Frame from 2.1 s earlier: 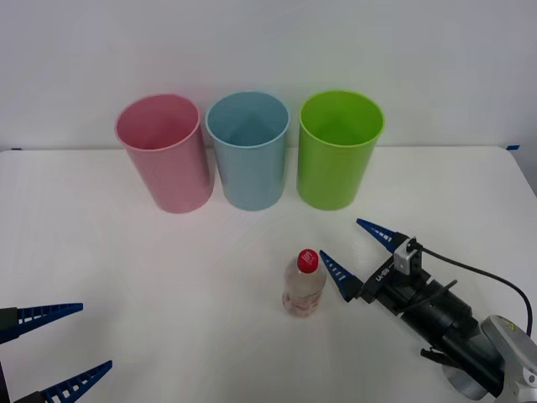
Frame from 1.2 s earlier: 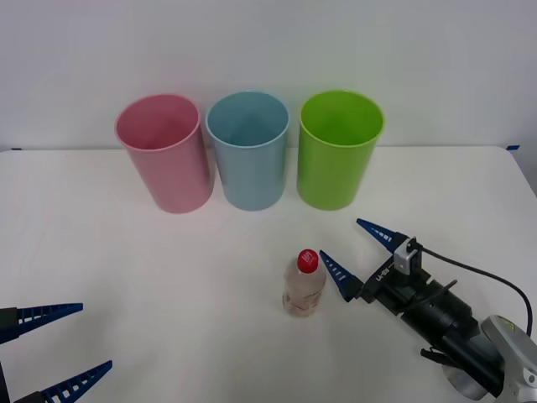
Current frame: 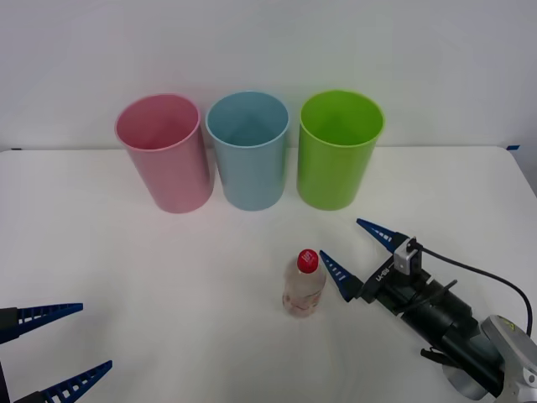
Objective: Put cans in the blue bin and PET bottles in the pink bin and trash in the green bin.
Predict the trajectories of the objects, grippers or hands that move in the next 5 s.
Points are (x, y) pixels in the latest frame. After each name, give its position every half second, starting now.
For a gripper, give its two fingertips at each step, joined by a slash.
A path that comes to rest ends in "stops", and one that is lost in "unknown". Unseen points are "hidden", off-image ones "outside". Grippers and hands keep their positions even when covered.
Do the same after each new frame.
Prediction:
robot's right gripper: (323, 251)/(357, 223) (323, 251)/(357, 223) (323, 251)/(357, 223) (323, 251)/(357, 223) (323, 251)/(357, 223) (323, 251)/(357, 223) (323, 250)/(358, 221) (328, 252)/(362, 223) (342, 260)/(375, 231) (355, 275)/(387, 242) (365, 297)/(396, 261)

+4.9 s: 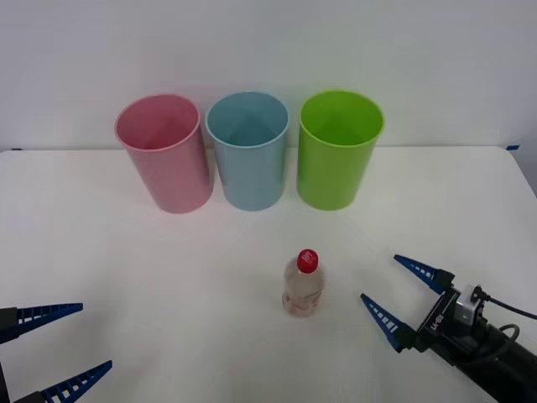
robot's right gripper: (364, 293)/(395, 258) (361, 313)/(390, 273) (345, 323)/(373, 280) (324, 324)/(351, 280) (310, 319)/(339, 276) (300, 314)/(329, 272) (292, 313)/(322, 270) (286, 311)/(316, 268) (278, 307)/(309, 265) stops

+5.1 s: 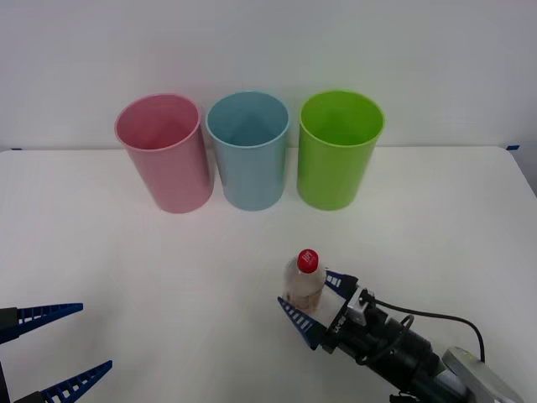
clear PET bottle with red cap: (304, 284) (302, 282) (299, 280) (294, 268) (279, 243) (237, 200) (195, 162) (163, 125) (132, 88) (129, 71) (142, 59)
robot's right gripper: (281, 299)/(303, 269) (287, 286)/(293, 277) (285, 287)/(292, 277) (280, 276)/(287, 265) (262, 252)/(269, 239) (218, 213)/(226, 201) (176, 175)/(186, 164) (147, 134)/(158, 125) (117, 104)/(130, 96) (114, 82)/(126, 75) (132, 73)/(144, 67)

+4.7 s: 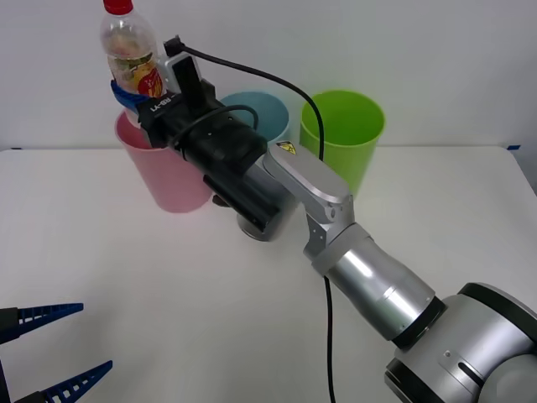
clear PET bottle with red cap: (135, 62) (147, 56) (151, 55) (145, 58) (139, 60) (137, 62) (137, 62) (157, 116) (171, 144) stops
robot's right gripper: (123, 77)/(135, 70) (138, 69)/(150, 63) (143, 69)/(154, 62) (131, 82)/(142, 76) (130, 73)/(141, 66) (128, 75)/(140, 69) (126, 76)/(142, 68) (107, 87)/(158, 58) (107, 88)/(158, 58) (104, 86)/(156, 57) (58, 82)/(114, 50)

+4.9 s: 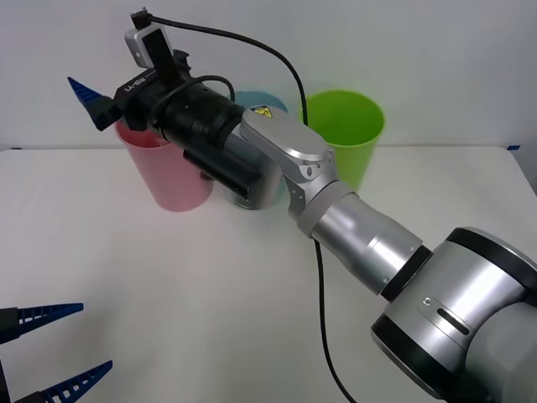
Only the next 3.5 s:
robot's right gripper: (71, 79)/(127, 47) (70, 102)/(125, 64) (153, 130)/(195, 87) (237, 188)/(269, 138) (293, 254)/(319, 198) (329, 305)/(344, 246) (346, 336)/(351, 273) (363, 337)/(366, 276)

